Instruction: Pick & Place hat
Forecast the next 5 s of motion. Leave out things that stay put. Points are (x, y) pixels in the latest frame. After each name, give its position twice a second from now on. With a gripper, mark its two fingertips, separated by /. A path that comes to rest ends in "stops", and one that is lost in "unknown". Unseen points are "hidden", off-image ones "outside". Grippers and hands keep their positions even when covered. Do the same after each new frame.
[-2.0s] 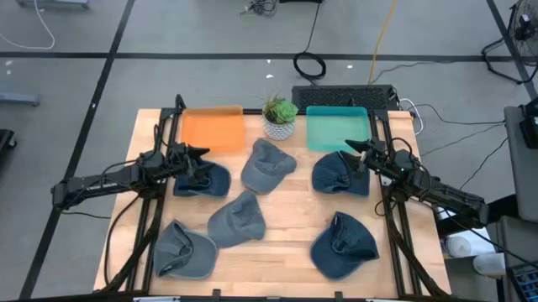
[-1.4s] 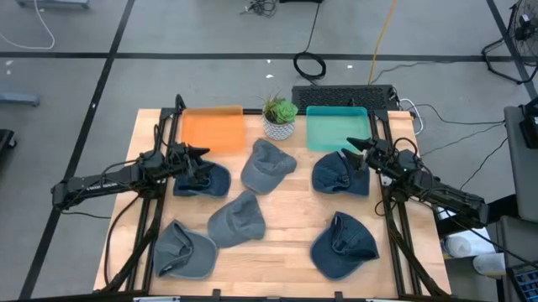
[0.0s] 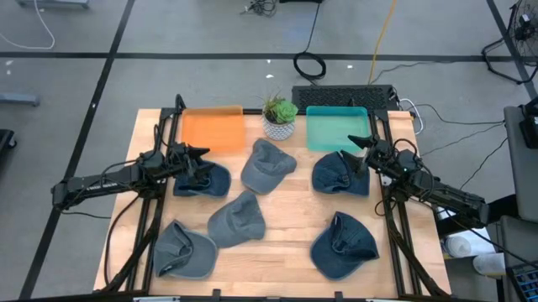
robot's right gripper: (339, 152)/(346, 139) (343, 140)/(352, 127) (346, 127)/(358, 114) (339, 130)/(350, 118) (319, 144)/(329, 133) (315, 161)/(322, 150) (331, 196)/(332, 179) (348, 225)/(348, 208) (340, 246)/(330, 223) (327, 238)/(317, 216) (328, 238)/(317, 219)

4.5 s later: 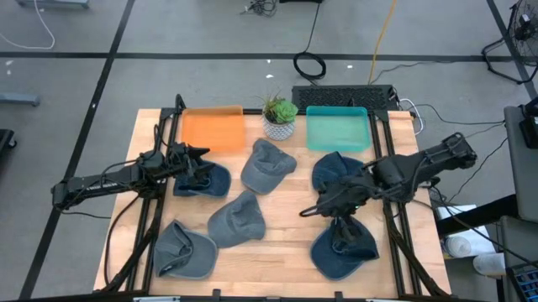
dark blue baseball cap: (343, 247) (343, 247) (343, 247) (343, 247) (343, 248) (344, 249) (345, 250) (345, 250) (328, 216) (311, 182) (298, 151)
robot's right gripper: (327, 238)/(317, 216) (328, 238)/(317, 219) (327, 244)/(316, 226) (325, 248)/(313, 230) (330, 252)/(318, 236) (330, 252)/(321, 241) (326, 248)/(324, 245) (325, 245)/(324, 245) (314, 209)/(314, 209) (310, 173)/(310, 173) (307, 140)/(307, 140)

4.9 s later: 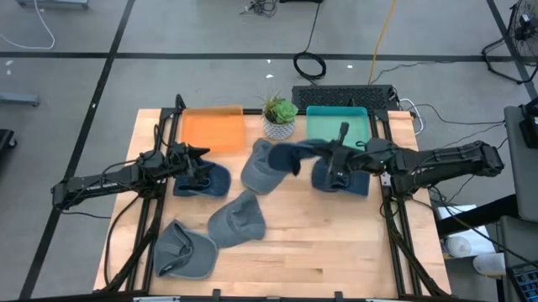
dark blue baseball cap: (298, 154) (301, 139) (305, 123) (307, 112) (306, 108) (304, 107) (295, 107) (289, 105) stops
robot's left gripper: (211, 151)/(216, 165) (211, 151)/(216, 165) (211, 149)/(215, 163) (208, 142)/(206, 148) (208, 142)/(203, 147) (208, 124)/(208, 139) (230, 107)/(234, 128) (243, 92)/(250, 119) (258, 90)/(264, 118) (267, 96)/(270, 114) (266, 96)/(267, 103)
robot's right gripper: (306, 145)/(306, 145) (310, 134)/(310, 134) (314, 120)/(314, 120) (318, 113)/(318, 113) (318, 114)/(319, 114) (320, 107)/(320, 107) (309, 101)/(309, 100) (302, 96)/(303, 96) stops

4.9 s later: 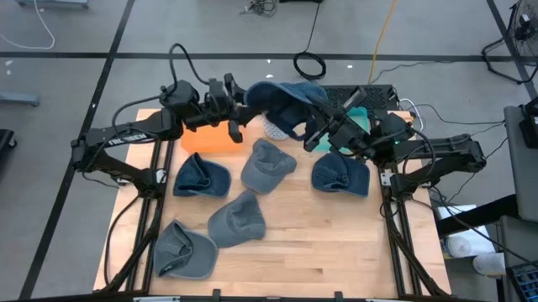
dark blue baseball cap: (288, 107) (288, 112) (282, 104) (257, 114) (233, 124) (215, 140) (210, 158) (226, 163) (246, 167) (256, 168) (258, 165)
robot's left gripper: (266, 95)/(267, 104) (267, 102)/(267, 102) (251, 89)/(251, 90) (230, 100)/(230, 100) (207, 113)/(207, 114) (192, 134)/(192, 134) (190, 148)/(190, 148) (209, 155)/(209, 155) (229, 165)/(229, 165) (243, 159)/(243, 160) (243, 159)/(243, 159)
robot's right gripper: (304, 97)/(304, 96) (302, 102)/(302, 102) (298, 114)/(306, 101) (294, 120)/(300, 106) (291, 121)/(294, 113) (287, 122)/(290, 123) (283, 136)/(285, 148) (283, 137)/(283, 151) (282, 141)/(281, 155) (281, 148)/(280, 160) (281, 150)/(280, 157)

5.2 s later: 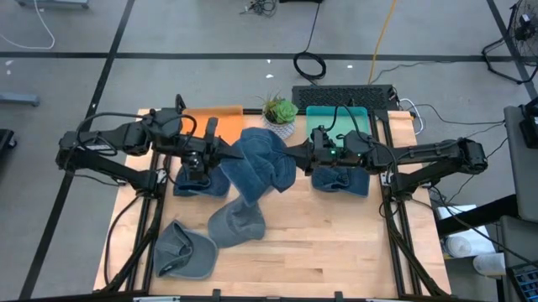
dark blue baseball cap: (258, 164) (258, 162) (266, 159) (324, 126) (322, 122) (306, 121) (317, 110) (335, 99) (330, 106) (335, 102) (340, 104)
robot's left gripper: (243, 158)/(243, 159) (244, 156)/(243, 158) (244, 154)/(243, 158) (221, 127)/(221, 143) (193, 110)/(196, 133) (184, 111)/(187, 134) (184, 110)/(187, 133) (179, 99)/(187, 122) stops
robot's right gripper: (281, 151)/(280, 156) (281, 151)/(281, 151) (298, 135)/(297, 135) (330, 115)/(330, 115) (327, 105)/(326, 104) (311, 104)/(311, 104) (311, 96)/(311, 96) (323, 85)/(324, 85) (329, 88)/(329, 88) (329, 89)/(329, 88) (328, 96)/(329, 96)

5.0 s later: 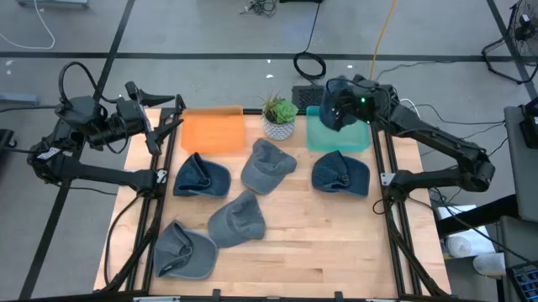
dark blue baseball cap: (340, 104) (329, 118) (331, 121) (333, 123) (336, 125) stops
robot's left gripper: (179, 98)/(187, 120) (179, 98)/(187, 121) (179, 98)/(187, 120) (179, 100)/(187, 122) (180, 103)/(188, 125) (180, 104)/(188, 125) (179, 105)/(187, 125) (179, 123)/(185, 144) (181, 127)/(185, 146) (190, 127)/(194, 152) (218, 142)/(218, 167)
robot's right gripper: (328, 96)/(329, 96) (326, 107)/(326, 106) (333, 115)/(334, 114) (334, 123)/(339, 116) (341, 113)/(352, 102) (332, 110)/(343, 99) (327, 104)/(339, 92) (319, 113)/(329, 100) (300, 120)/(310, 104) (303, 113)/(313, 97) (309, 130)/(319, 114)

